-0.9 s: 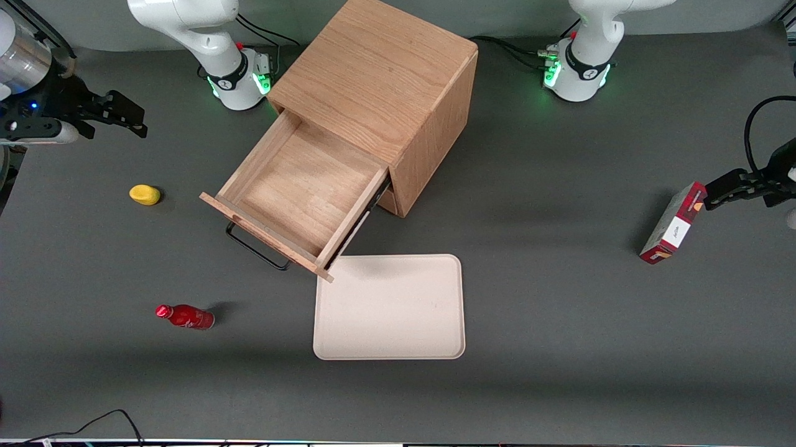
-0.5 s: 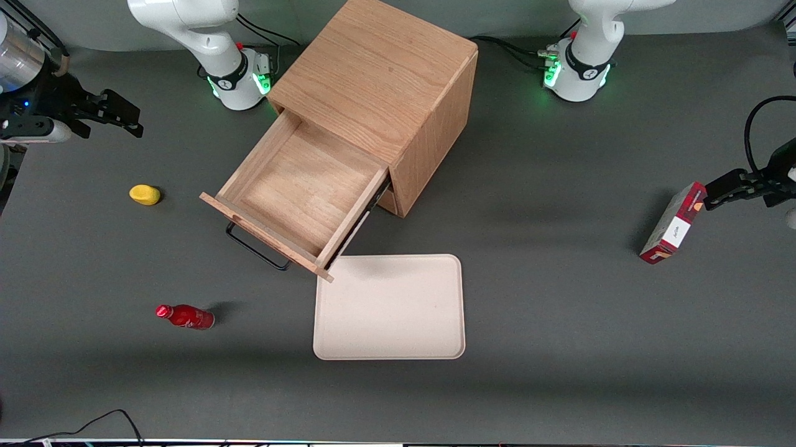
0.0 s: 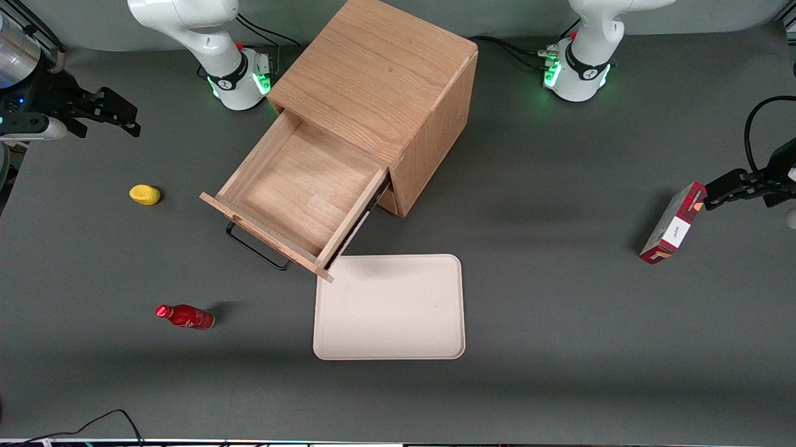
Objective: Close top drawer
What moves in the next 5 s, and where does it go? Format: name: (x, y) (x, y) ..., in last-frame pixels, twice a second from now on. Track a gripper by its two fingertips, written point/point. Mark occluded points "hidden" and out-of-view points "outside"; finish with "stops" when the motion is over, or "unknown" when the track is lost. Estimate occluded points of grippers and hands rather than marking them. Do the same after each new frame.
gripper: (88, 134)/(137, 133) (92, 144)/(144, 141) (162, 158)/(214, 152) (164, 151)/(217, 146) (152, 166)/(205, 148) (153, 185)/(192, 145) (171, 216)/(199, 170) (201, 256)/(222, 216) (217, 270)/(238, 234) (232, 279)/(253, 247) (239, 275)/(261, 245)

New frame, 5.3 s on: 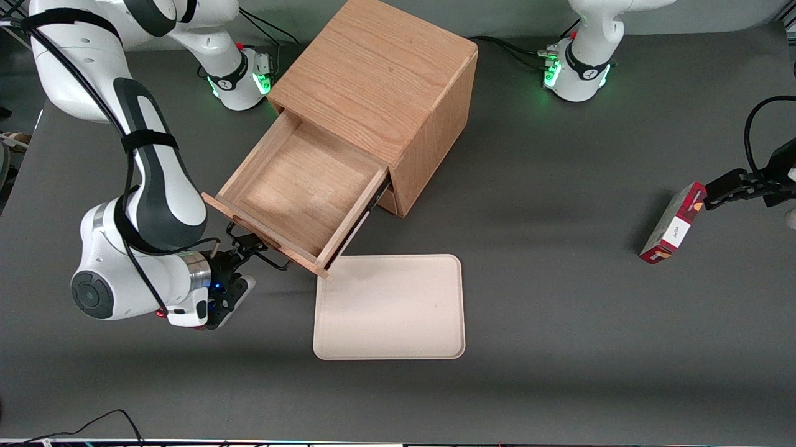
wooden top drawer: (303, 192) (307, 187) (311, 180) (322, 167) (333, 153) (345, 137) (355, 125) (362, 116) stops
gripper: (243, 275)/(265, 247) (243, 273)/(266, 246) (249, 259)/(272, 233) (258, 241)/(281, 215) (271, 225)/(295, 201) (283, 206)/(308, 183) (290, 187)/(315, 164) (295, 172)/(319, 149) (298, 167)/(324, 144) (295, 169)/(321, 143) (238, 145)/(274, 113)

